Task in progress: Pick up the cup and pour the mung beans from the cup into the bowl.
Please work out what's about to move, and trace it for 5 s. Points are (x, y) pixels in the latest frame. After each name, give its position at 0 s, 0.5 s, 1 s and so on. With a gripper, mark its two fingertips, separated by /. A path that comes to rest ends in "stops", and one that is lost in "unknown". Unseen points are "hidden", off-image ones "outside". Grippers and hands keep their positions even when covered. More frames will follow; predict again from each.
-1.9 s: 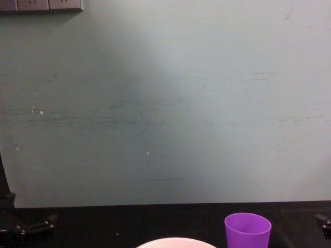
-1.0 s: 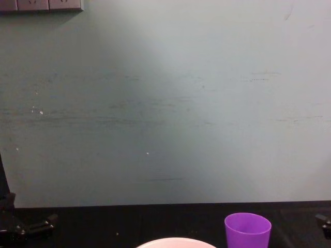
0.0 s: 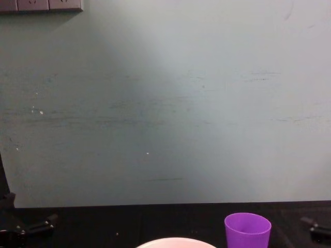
purple plastic cup: (248, 240) (248, 240) (248, 240) (248, 240) (248, 240) (248, 240) (249, 239) (254, 217) (261, 190) (271, 145) (273, 131)
right gripper: (303, 222)/(330, 203) (269, 240)/(297, 224) (248, 247)/(276, 227) (237, 244)/(266, 222) (231, 241)/(260, 220) (231, 239)/(259, 218) (232, 237)/(258, 221) (237, 212)/(264, 197) (243, 181)/(272, 166) (253, 133)/(282, 121) (254, 118)/(284, 107)

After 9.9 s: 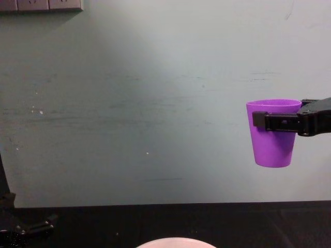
purple plastic cup: (273, 132) (273, 132) (273, 132) (273, 132) (273, 132) (273, 132) (273, 132) (273, 132) (260, 132) (233, 140) (223, 165)
right gripper: (254, 119)/(284, 107) (254, 119)/(284, 107) (254, 119)/(284, 107) (254, 119)/(284, 107) (254, 119)/(284, 107) (254, 119)/(284, 107) (254, 119)/(284, 107) (254, 119)/(284, 107) (242, 120)/(271, 108) (214, 132)/(240, 115) (204, 175)/(221, 137)

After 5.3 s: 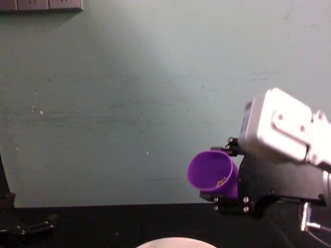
purple plastic cup: (217, 176) (213, 190) (210, 201) (206, 210) (206, 205) (207, 197) (208, 189) (208, 183) (230, 174) (255, 174) (256, 184)
mung beans: (224, 185) (221, 196) (215, 204) (208, 218) (202, 225) hidden hidden hidden hidden hidden hidden
right gripper: (201, 195)/(212, 150) (202, 212)/(204, 165) (205, 224)/(196, 176) (208, 235)/(189, 190) (209, 233)/(188, 191) (211, 225)/(186, 187) (213, 218)/(185, 184) (213, 212)/(186, 177) (222, 191)/(220, 152) (235, 177)/(258, 146) (236, 181)/(262, 158)

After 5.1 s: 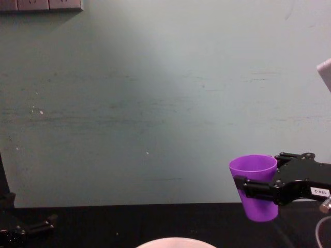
purple plastic cup: (256, 187) (257, 182) (251, 205) (255, 229) (255, 239) (259, 243) (259, 243) (260, 243) stops
right gripper: (236, 182)/(263, 160) (238, 176)/(265, 156) (234, 199)/(261, 181) (239, 225)/(265, 209) (240, 239)/(266, 221) (244, 246)/(269, 227) (244, 247)/(271, 227) (243, 247)/(274, 225) (246, 237)/(276, 213) (255, 214)/(286, 190) (283, 185)/(318, 170)

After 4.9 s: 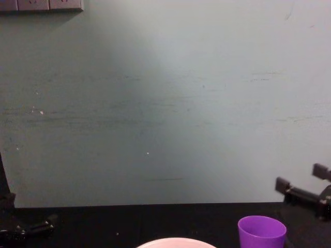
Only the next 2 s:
right gripper: (278, 184)/(315, 169) (305, 187)/(330, 174) stops

